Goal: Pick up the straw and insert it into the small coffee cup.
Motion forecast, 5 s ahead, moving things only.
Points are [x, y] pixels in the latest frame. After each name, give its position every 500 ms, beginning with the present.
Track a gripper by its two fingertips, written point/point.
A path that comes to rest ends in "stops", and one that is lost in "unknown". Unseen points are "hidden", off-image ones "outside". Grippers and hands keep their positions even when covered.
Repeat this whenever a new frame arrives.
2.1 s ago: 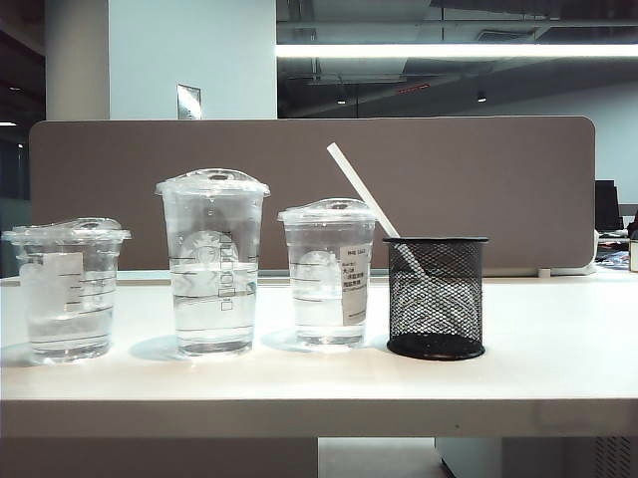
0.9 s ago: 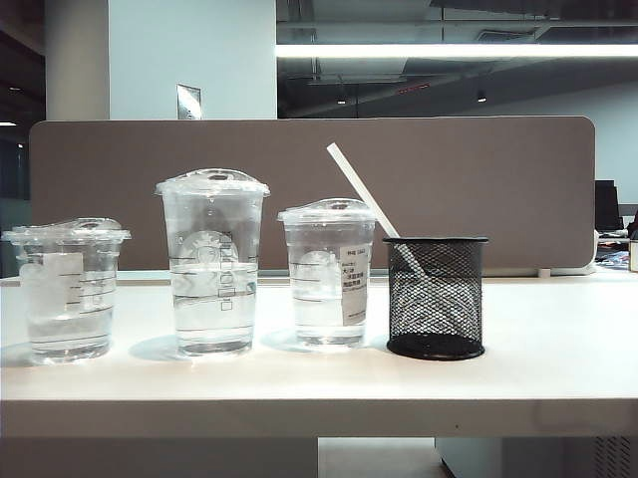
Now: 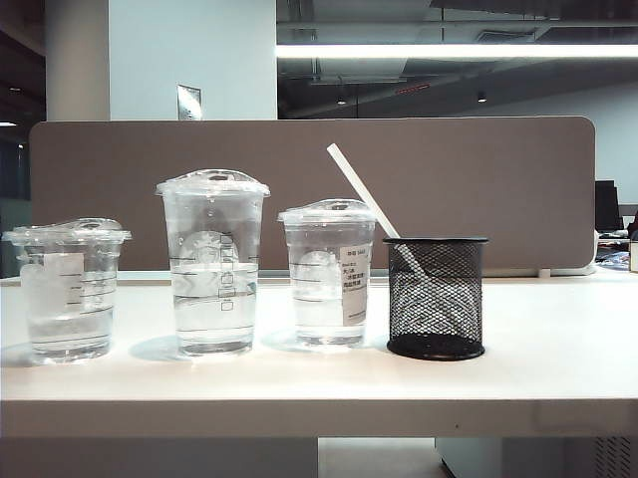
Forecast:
robot's right gripper: outside outside outside outside outside [559, 72]/[559, 72] [446, 114]/[446, 114] [357, 119]/[378, 110] [338, 146]/[358, 137] [329, 161]/[349, 151] [327, 167]/[346, 158]

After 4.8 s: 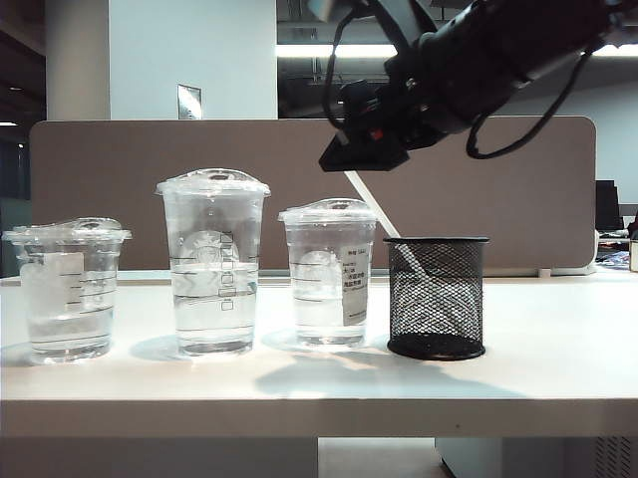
white straw: [403, 246] [406, 244] [421, 228] [422, 121] [278, 32] [121, 60] [73, 93] [84, 114] [90, 202] [88, 234] [86, 237]
black mesh pen holder: [436, 298] [436, 298] [447, 297] [456, 297] stops
robot's right gripper: [324, 164]/[344, 155] [344, 169]/[349, 167] [362, 170]/[367, 167] [375, 30]/[380, 28] outside outside outside outside/[85, 1] outside/[109, 7] outside outside

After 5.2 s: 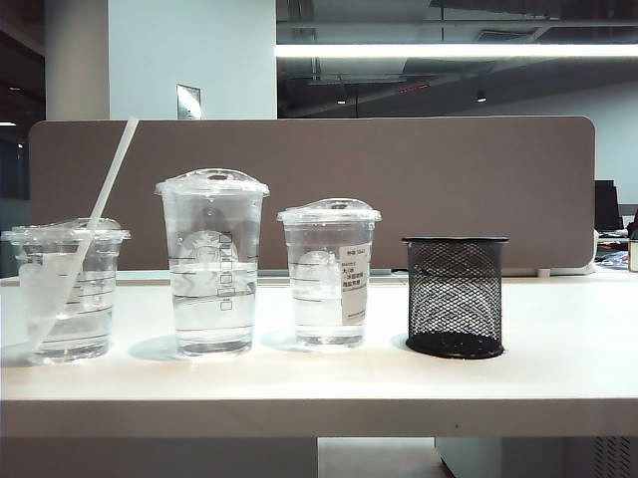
robot's right gripper: outside outside outside outside [608, 95]/[608, 95] [606, 93]/[606, 93] outside outside outside stops

